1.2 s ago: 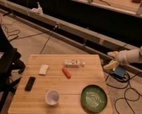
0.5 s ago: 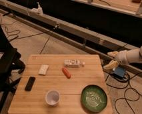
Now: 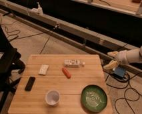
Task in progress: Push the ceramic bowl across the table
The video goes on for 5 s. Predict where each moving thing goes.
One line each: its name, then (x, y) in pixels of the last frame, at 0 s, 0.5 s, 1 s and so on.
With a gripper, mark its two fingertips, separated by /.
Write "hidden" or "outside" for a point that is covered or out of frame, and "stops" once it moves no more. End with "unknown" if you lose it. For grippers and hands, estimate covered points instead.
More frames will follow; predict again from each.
robot's right gripper: (104, 68)/(108, 55) (104, 68)/(108, 55) (104, 67)/(108, 55) (105, 64)/(106, 60) (109, 69)/(109, 68) (113, 73)/(114, 72) (118, 79)/(118, 78) (118, 79)/(118, 78) (118, 83)/(118, 82) (114, 90)/(114, 89) (111, 95)/(111, 94)

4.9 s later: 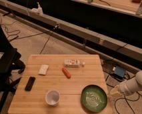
green ceramic bowl: (94, 98) (94, 98) (94, 98) (94, 98) (94, 98) (91, 99) (87, 99) (82, 99) (78, 99) (74, 98) (71, 98)
robot's right gripper: (112, 94)/(112, 93) (111, 95)/(111, 95) (112, 96)/(112, 95) (111, 97)/(111, 96) (109, 99)/(109, 98) (106, 99)/(107, 98) (102, 100)/(102, 99) (98, 100)/(98, 99) (93, 100)/(93, 99) (89, 100)/(89, 99) (85, 101)/(84, 100)

